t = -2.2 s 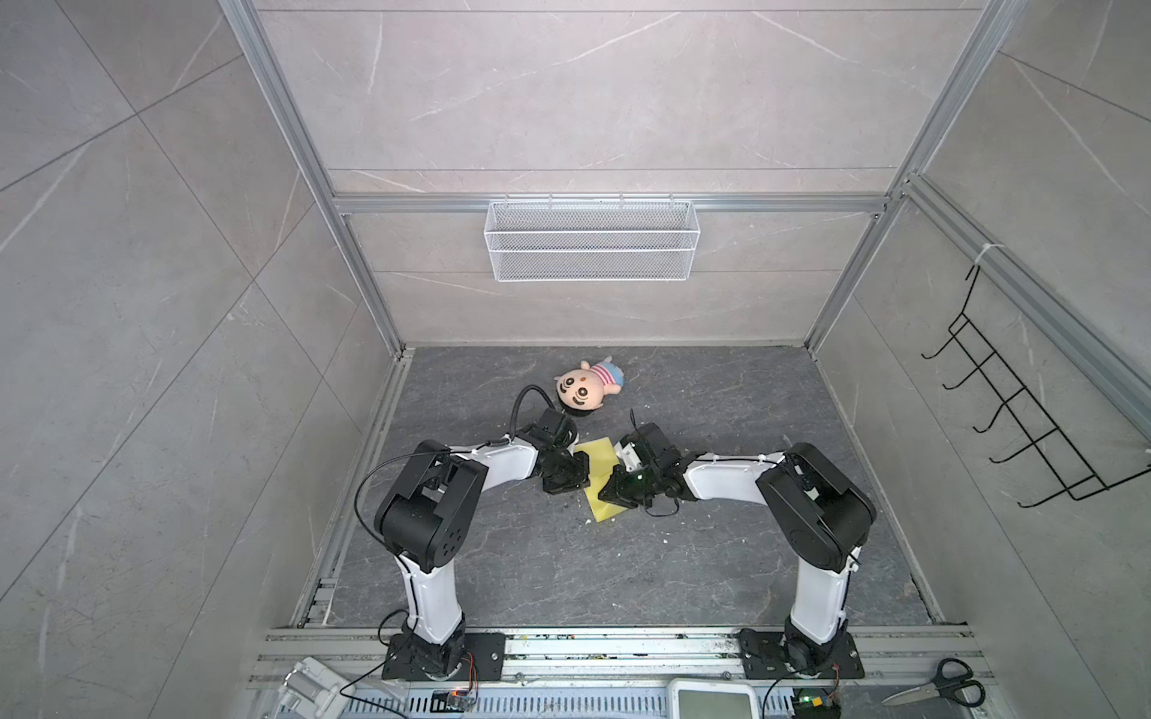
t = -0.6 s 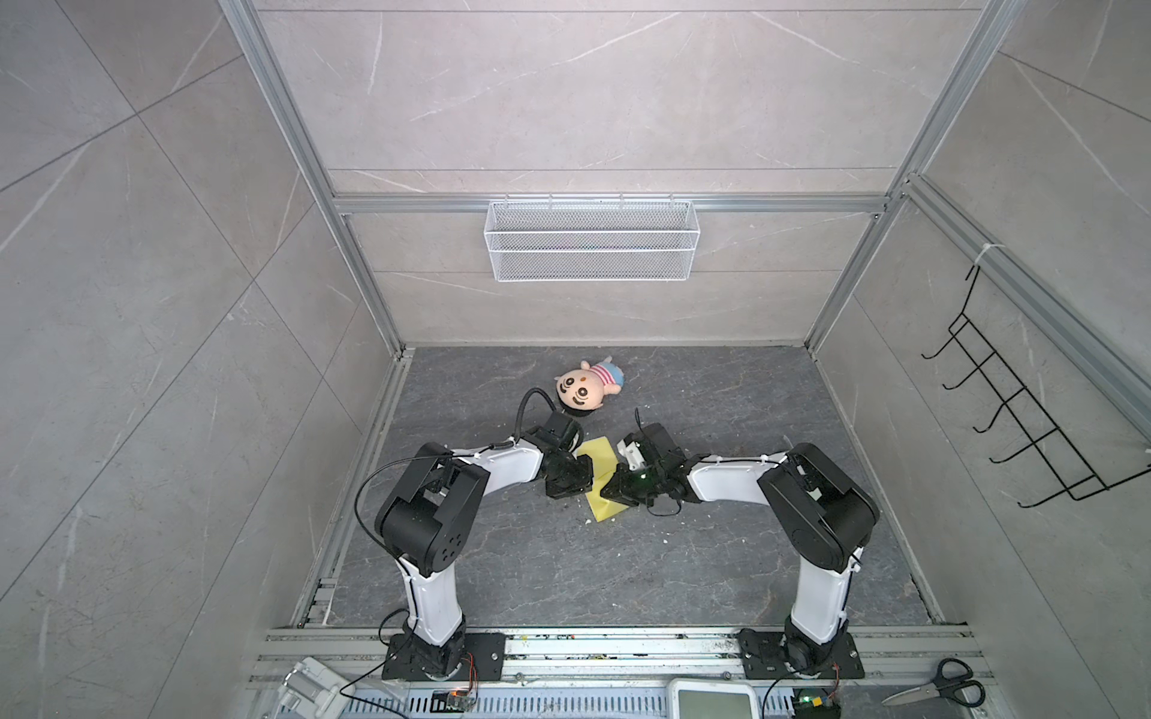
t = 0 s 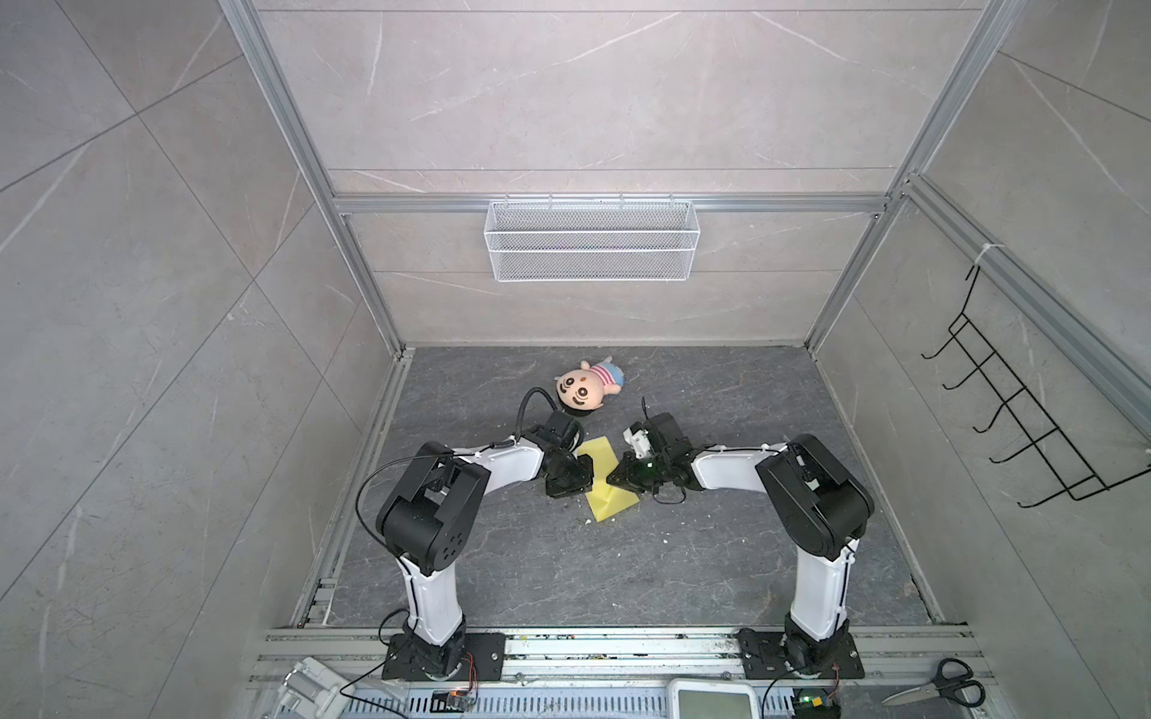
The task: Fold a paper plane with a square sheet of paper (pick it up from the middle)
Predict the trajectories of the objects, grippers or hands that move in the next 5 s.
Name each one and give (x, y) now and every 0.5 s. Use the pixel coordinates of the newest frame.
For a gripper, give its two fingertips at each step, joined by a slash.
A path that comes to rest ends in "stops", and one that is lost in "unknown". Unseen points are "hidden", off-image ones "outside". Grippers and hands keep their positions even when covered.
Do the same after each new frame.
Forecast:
robot's left gripper: (590, 490)/(590, 490) (590, 490)/(590, 490) (590, 490)/(590, 490) (590, 490)/(590, 490) (590, 490)/(590, 490) (590, 489)/(590, 489) (594, 491)/(598, 490) (600, 510)/(601, 510) (602, 520)/(603, 520) (601, 522)/(602, 521) (602, 509)/(604, 509)

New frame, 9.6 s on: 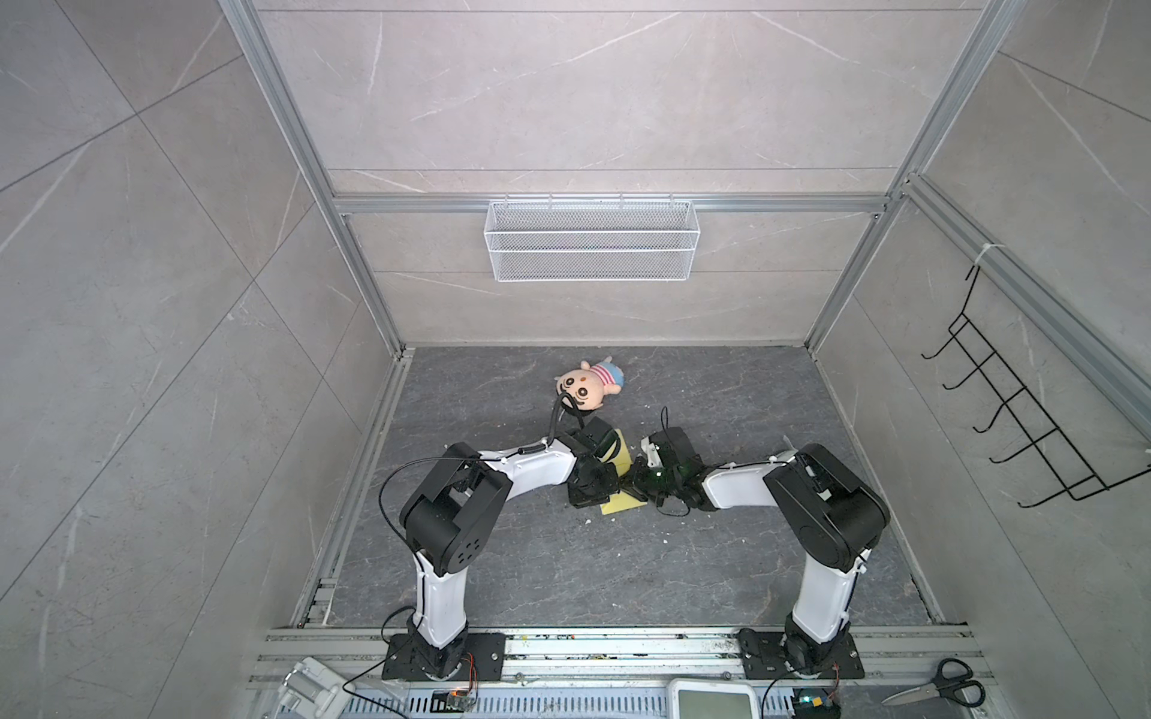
robot's right gripper: (616, 483)/(618, 485) (616, 484)/(618, 485) (616, 484)/(618, 485) (615, 483)/(617, 484) (614, 483)/(616, 484) (608, 489)/(610, 490) (615, 483)/(616, 484) (633, 456)/(634, 457) (622, 470)/(623, 471) (616, 488)/(618, 488) (627, 472)/(628, 473)

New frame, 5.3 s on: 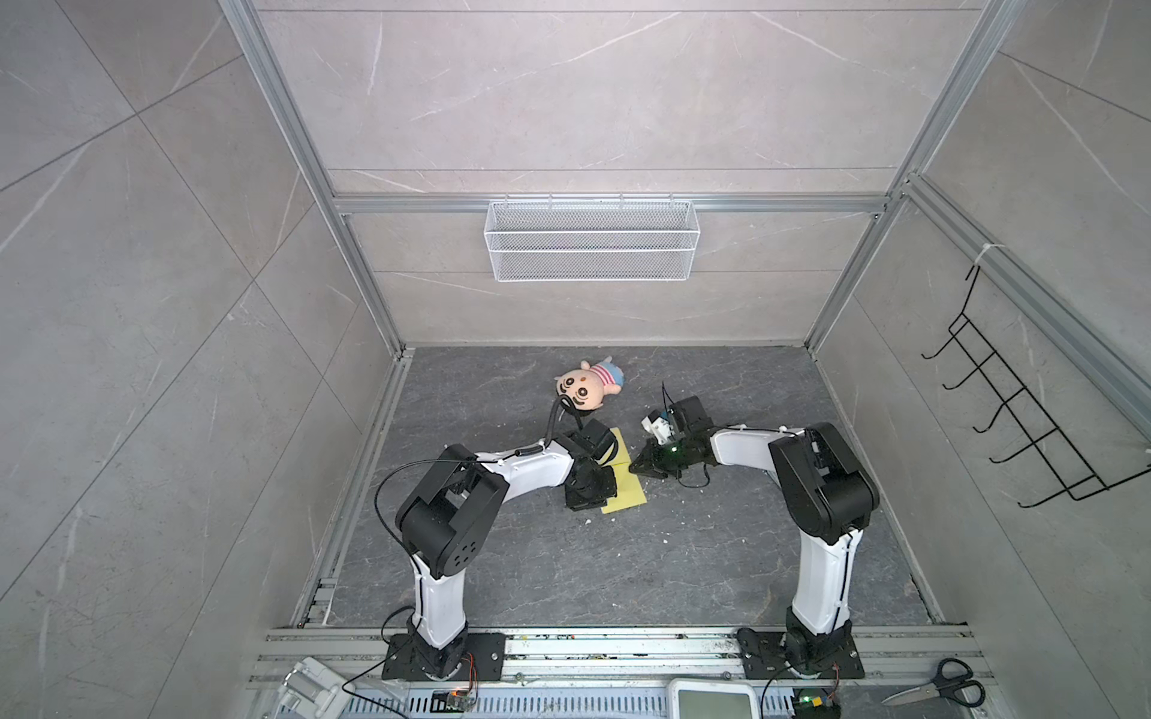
robot's left gripper: (603, 506)/(604, 506) (603, 506)/(604, 506) (603, 506)/(604, 506) (602, 507)/(602, 507) (598, 472)/(608, 468) (599, 481)/(601, 480) stops

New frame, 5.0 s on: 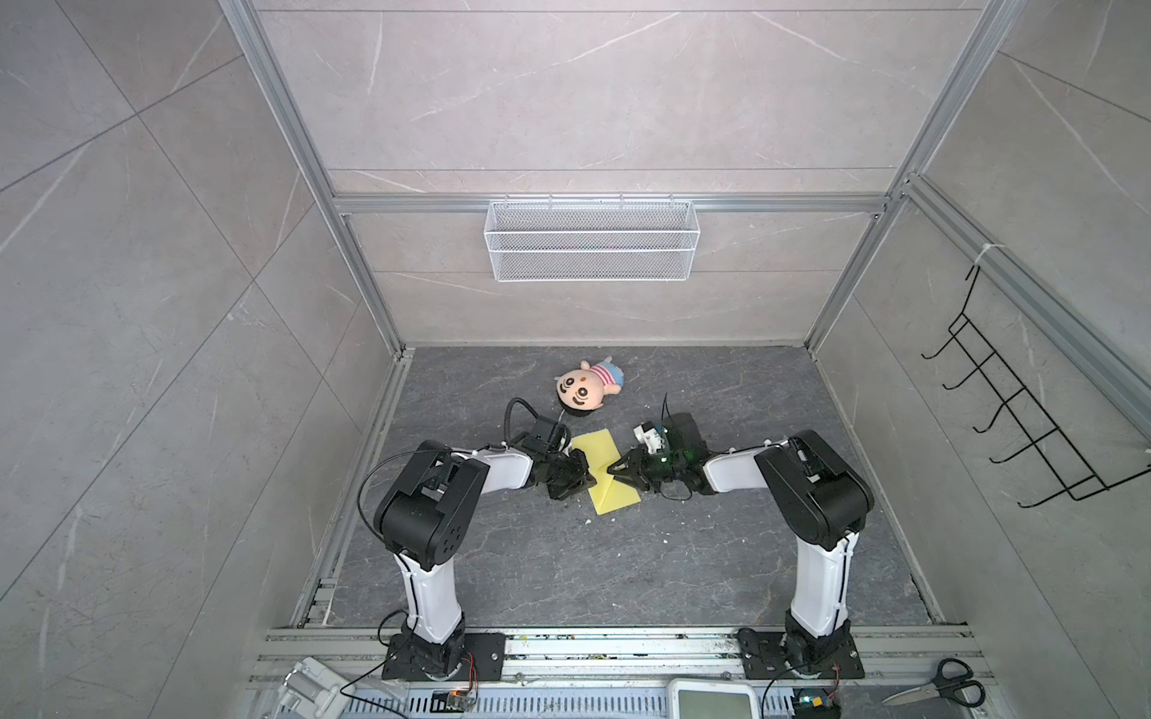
yellow paper sheet: (604, 471) (603, 471) (601, 447) (596, 424) (595, 417) (591, 420) (564, 433) (541, 476) (563, 475) stops
robot's left gripper: (593, 484)/(593, 484) (591, 483)/(593, 481) (560, 463)/(578, 445) (582, 443)/(592, 427) (591, 431)/(594, 425) (589, 431)/(589, 431) (555, 434)/(556, 434) (542, 474)/(543, 474) (576, 484)/(603, 487) (501, 480)/(536, 461) (483, 480)/(519, 457)
robot's right gripper: (607, 470)/(613, 476) (606, 477)/(608, 479) (605, 447)/(605, 447) (602, 422)/(602, 423) (601, 419)/(601, 419) (603, 422)/(604, 425) (640, 408)/(667, 418) (666, 418)/(702, 427) (671, 432)/(706, 443) (575, 483)/(603, 483) (546, 497)/(572, 496)

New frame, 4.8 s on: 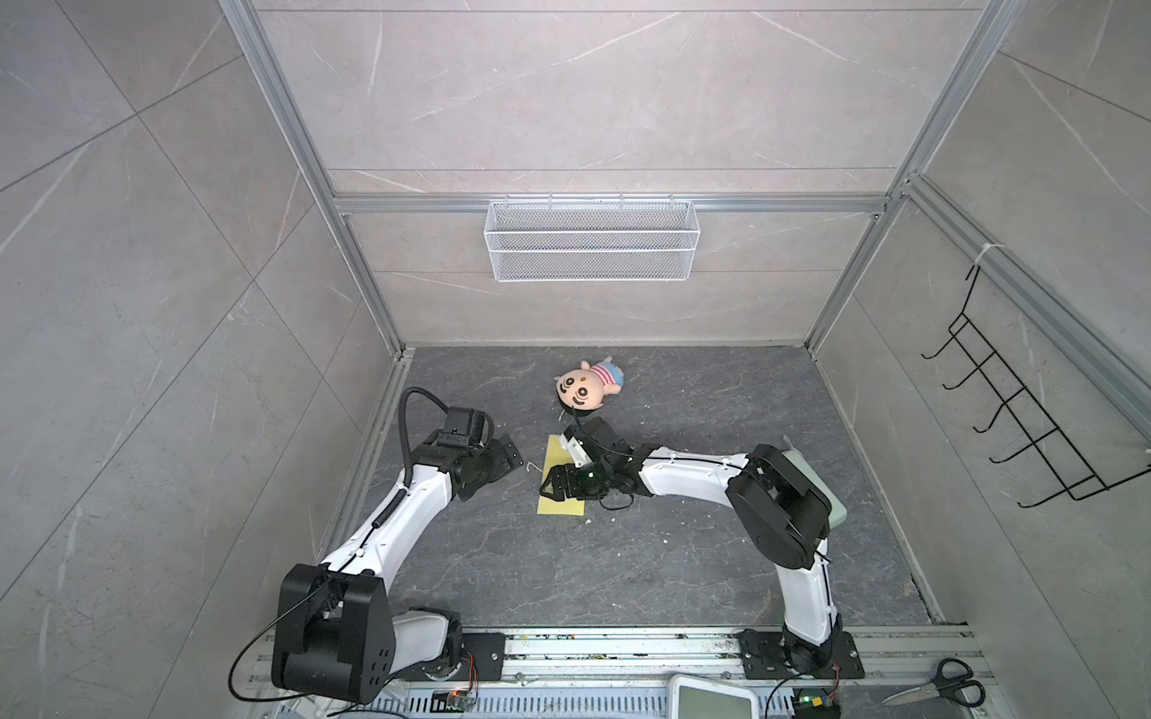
yellow paper sheet: (563, 475) (577, 478) (597, 484) (597, 484) (597, 484) (596, 483) (595, 481) (593, 479) stops
robot's left gripper: (482, 481)/(518, 458) (492, 480)/(526, 457) (521, 484)/(553, 460) (547, 497)/(577, 471) (562, 503)/(584, 483) (574, 509)/(590, 495) (584, 505)/(599, 494) (584, 503)/(589, 498) (585, 495)/(586, 495) stops
robot's right gripper: (541, 492)/(567, 491) (564, 502)/(589, 496) (588, 491)/(610, 488) (597, 484)/(617, 488) (599, 485)/(618, 490) (600, 483)/(617, 490) (599, 482)/(615, 489) (598, 481)/(614, 488) (609, 480)/(627, 473) (598, 512)/(611, 486) (595, 516)/(602, 496)

